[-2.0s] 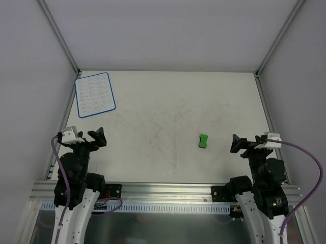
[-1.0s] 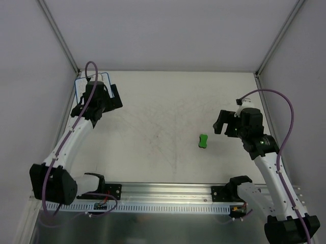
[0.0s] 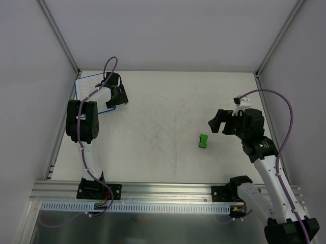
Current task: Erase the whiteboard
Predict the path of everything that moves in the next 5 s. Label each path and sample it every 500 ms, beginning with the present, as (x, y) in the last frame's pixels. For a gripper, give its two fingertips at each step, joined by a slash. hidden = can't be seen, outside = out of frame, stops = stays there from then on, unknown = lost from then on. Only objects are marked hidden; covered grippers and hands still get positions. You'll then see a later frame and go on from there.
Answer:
blue-framed whiteboard: (95, 95) (95, 95) (95, 95) (95, 95) (107, 104) (134, 125) (151, 139) stops
robot's left gripper: (115, 107)/(125, 103) (115, 106)/(125, 102) (114, 104)/(124, 100) (114, 107)/(124, 103) (125, 109)/(131, 106) (163, 140)/(171, 140) (166, 141)/(182, 142) (124, 131)/(140, 127) (115, 133)/(130, 128) stops
robot's right gripper: (209, 122)/(226, 121) (210, 123)/(226, 122) (210, 123)/(226, 123) (211, 124)/(227, 123) (212, 124)/(228, 122) (213, 127)/(229, 125) (212, 131)/(228, 130) (211, 132)/(227, 135) (199, 138)/(212, 140) (199, 137)/(206, 139) (196, 137)/(201, 138)

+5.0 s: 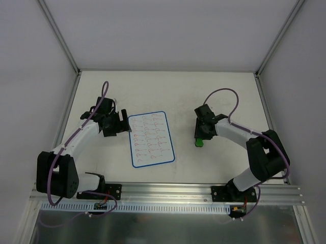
blue-framed whiteboard: (151, 139) (151, 139) (152, 139) (163, 143) (167, 144) (167, 145) stops
green eraser: (200, 140) (168, 138) (166, 144) (177, 147) (181, 149) (180, 147) (171, 137) (155, 127) (152, 126) (153, 127) (164, 124)
robot's left gripper: (116, 134)/(131, 130) (116, 134)/(130, 130) (116, 134)/(130, 130) (126, 135)/(137, 132) (137, 124)/(143, 123) (141, 125)/(143, 124) (143, 125)/(143, 125) stops
robot's right gripper: (196, 137)/(201, 138) (164, 136)/(169, 135) (162, 142)/(167, 141) (178, 147)/(182, 146) (178, 147)/(182, 146) (178, 148)/(182, 146) (165, 131)/(169, 130) (153, 125)/(157, 125) (149, 124)/(153, 124) (150, 125)/(154, 126) (162, 122)/(166, 123)

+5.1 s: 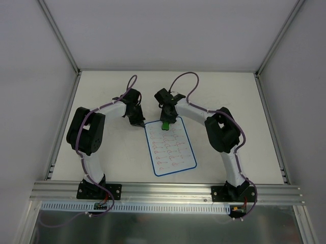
green eraser: (166, 124) (164, 125) (169, 125) (170, 128) (159, 133) (160, 134) (159, 135) (163, 136) (184, 137) (174, 133) (167, 128)
robot's right gripper: (165, 122)/(169, 123) (159, 124)/(163, 124) (181, 118)/(184, 119) (167, 127)/(172, 127) (158, 132)/(162, 131) (186, 127)/(190, 128) (162, 133)/(166, 133) (157, 134)/(161, 134) (185, 137)/(189, 137) (166, 128)/(170, 128) (168, 125)/(172, 125)

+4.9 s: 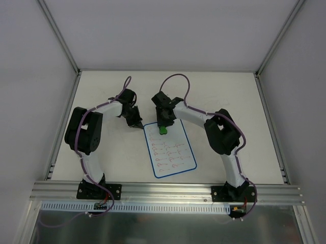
blue-framed whiteboard: (169, 147) (169, 148) (169, 148) (169, 148) (169, 148) (169, 147) (171, 146) (167, 141) (162, 138) stops
green eraser: (163, 128) (181, 128) (187, 135) (183, 144) (166, 145) (165, 144) (185, 139) (180, 135) (175, 132) (169, 138) (179, 136)
robot's left gripper: (143, 127)/(143, 127) (141, 128)/(142, 128) (139, 128)/(145, 125) (144, 140)/(148, 139) (146, 140)/(146, 140) (147, 140)/(147, 140) (147, 139)/(147, 139) (146, 133)/(146, 133) (141, 132)/(144, 131) stops
robot's right gripper: (161, 126)/(165, 126) (188, 123)/(192, 124) (182, 130)/(187, 130) (182, 142)/(186, 141) (164, 143)/(168, 142) (162, 142)/(166, 141) (183, 138)/(187, 138) (178, 134)/(182, 134) (172, 130)/(176, 130) (155, 139)/(159, 138) (171, 135)/(175, 135)

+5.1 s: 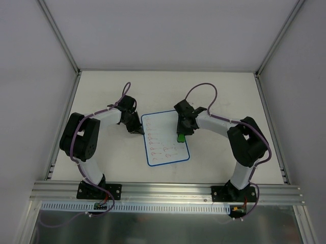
blue-framed whiteboard: (165, 137) (165, 137) (163, 136) (164, 133) (164, 132) stops
green eraser: (181, 136) (182, 135) (178, 135) (169, 137) (167, 139) (180, 135) (166, 141) (174, 140) (172, 144) (164, 147) (176, 142)
robot's right gripper: (179, 134)/(183, 134) (180, 133)/(184, 134) (177, 131)/(181, 131) (165, 138)/(169, 138) (163, 137)/(167, 136) (180, 133)/(184, 133) (159, 140)/(163, 140) (179, 136)/(183, 136) (164, 145)/(168, 144) (162, 146)/(165, 145) (180, 137)/(184, 138)

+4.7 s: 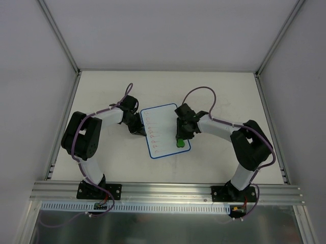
green eraser: (180, 141) (173, 143) (171, 144) (171, 145) (171, 145) (170, 145) (165, 141) (161, 138) (158, 138) (158, 138) (155, 137)
robot's left gripper: (145, 134)/(145, 134) (144, 134)/(145, 134) (136, 133)/(148, 127) (145, 136)/(160, 132) (154, 140)/(168, 137) (161, 147)/(174, 145) (165, 144)/(166, 144) (152, 139)/(158, 138) (149, 135)/(162, 132) (152, 137)/(163, 136) (154, 136)/(156, 136)
robot's right gripper: (178, 139)/(182, 139) (171, 140)/(175, 140) (166, 144)/(178, 142) (182, 133)/(190, 132) (181, 134)/(185, 134) (181, 134)/(181, 134) stops

